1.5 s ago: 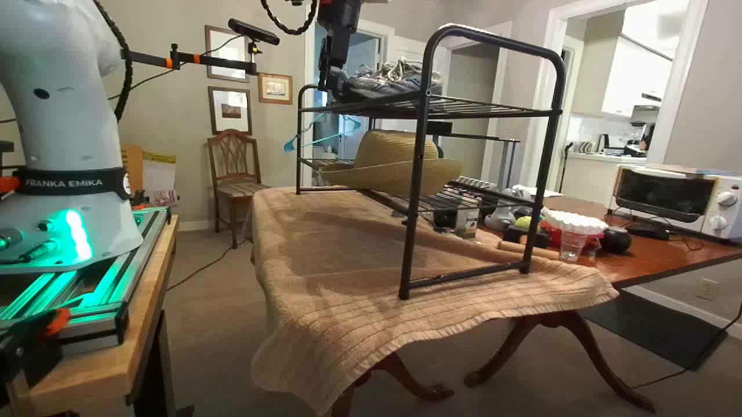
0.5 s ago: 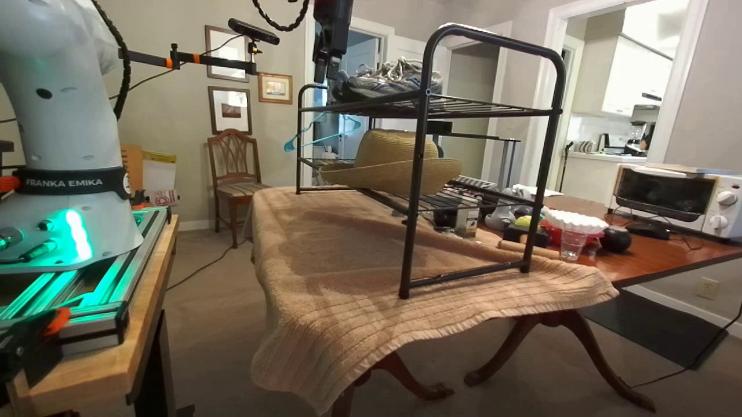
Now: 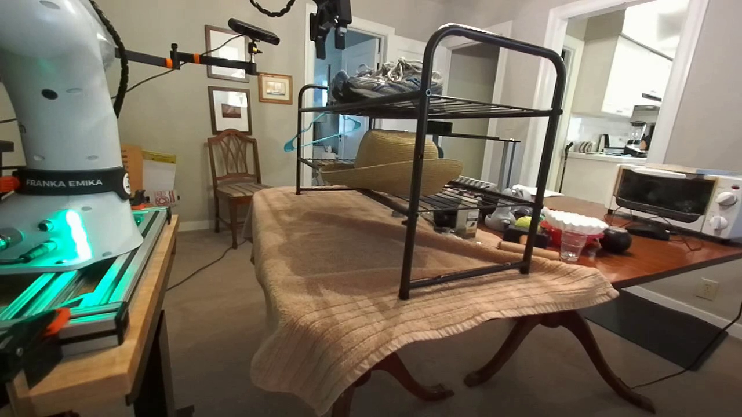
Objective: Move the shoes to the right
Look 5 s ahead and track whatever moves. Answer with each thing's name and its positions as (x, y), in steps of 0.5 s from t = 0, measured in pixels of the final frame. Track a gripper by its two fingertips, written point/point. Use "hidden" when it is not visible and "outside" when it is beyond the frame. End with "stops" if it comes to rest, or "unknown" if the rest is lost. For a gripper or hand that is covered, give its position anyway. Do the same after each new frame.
gripper: (340, 50)/(322, 59) (362, 49)/(342, 59) (365, 50)/(344, 59) (365, 50)/(344, 59) (365, 50)/(344, 59) (365, 49)/(345, 59) (377, 40)/(356, 49) (380, 42)/(359, 50) (380, 41)/(359, 50) (370, 45)/(351, 53) (358, 51)/(342, 57)

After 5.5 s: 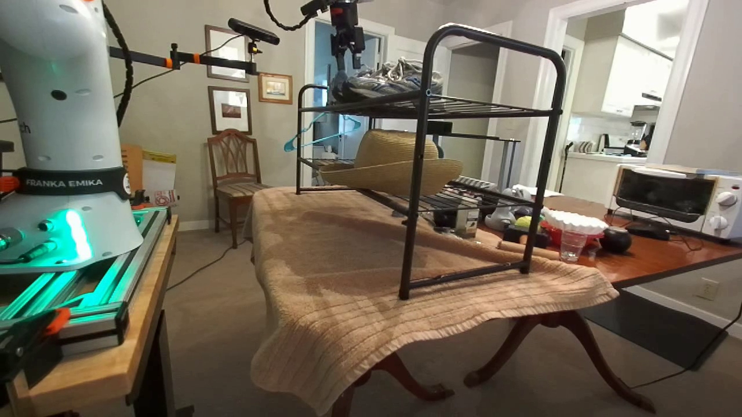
blue and gray sneaker: (365, 85) (365, 85) (365, 85) (365, 85) (364, 83) (362, 73) (365, 60) (381, 40) (389, 31) (393, 30) (403, 28)
gripper: (357, 69)/(342, 71) (358, 77)/(343, 79) (356, 85)/(345, 86) (353, 89)/(349, 90) (354, 87)/(351, 88) (354, 70)/(351, 70) (356, 56)/(353, 57) (371, 30)/(368, 32) (379, 8)/(377, 11) (380, 12)/(378, 15) (382, 15)/(379, 17)

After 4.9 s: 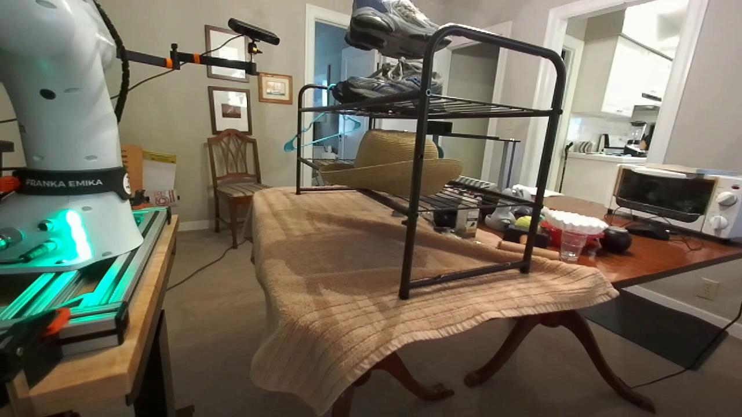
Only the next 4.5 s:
blue and gray sneaker: (395, 29) (423, 27) (451, 24) (471, 25) (483, 29) (476, 47) (469, 59) (462, 67) stops
gripper: (380, 13)/(378, 15) (400, 18)/(398, 21) (429, 10)/(427, 13) (455, 3)/(453, 6) (462, 10)/(458, 14) (456, 34)/(451, 36) (453, 52)/(448, 54) (445, 57)/(441, 59) (445, 50)/(435, 55) (449, 7)/(432, 23)

